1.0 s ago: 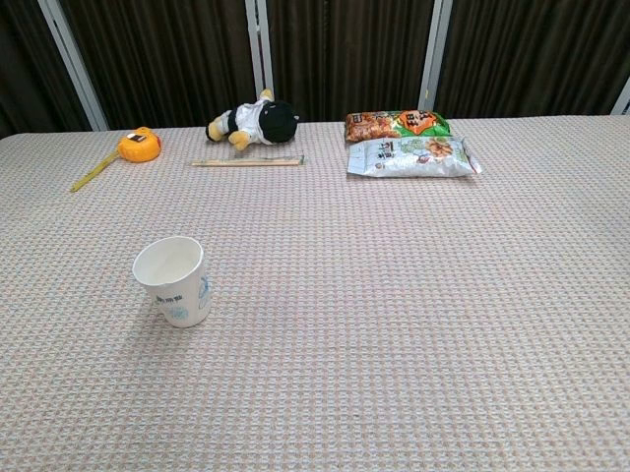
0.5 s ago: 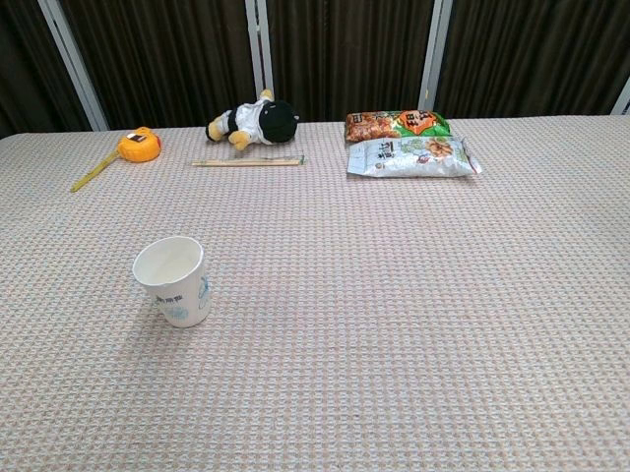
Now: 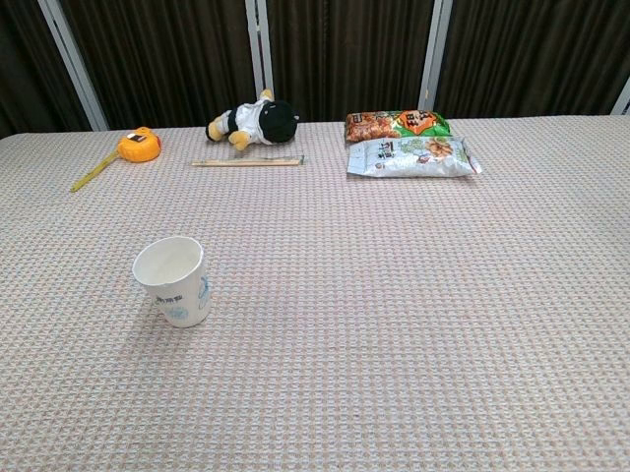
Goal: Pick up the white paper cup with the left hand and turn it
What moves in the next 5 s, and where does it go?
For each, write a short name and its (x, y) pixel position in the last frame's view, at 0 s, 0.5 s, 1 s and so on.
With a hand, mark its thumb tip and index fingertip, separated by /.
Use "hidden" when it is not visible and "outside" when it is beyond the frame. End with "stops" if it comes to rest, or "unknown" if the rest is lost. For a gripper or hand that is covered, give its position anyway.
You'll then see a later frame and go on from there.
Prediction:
white paper cup: (176, 282) (176, 282) (176, 282) (176, 282) (181, 280) (224, 272) (176, 286) (166, 281) (166, 281) (168, 284) (201, 277)
left robot hand: outside (3, 289)/(57, 148) (121, 299)/(174, 187) (166, 299)/(204, 225) (171, 292)/(190, 243) (214, 285)/(222, 231) (163, 308)/(180, 259) (141, 313)/(174, 230) (170, 312)/(197, 254) (184, 310)/(204, 265) (219, 293)/(229, 250)

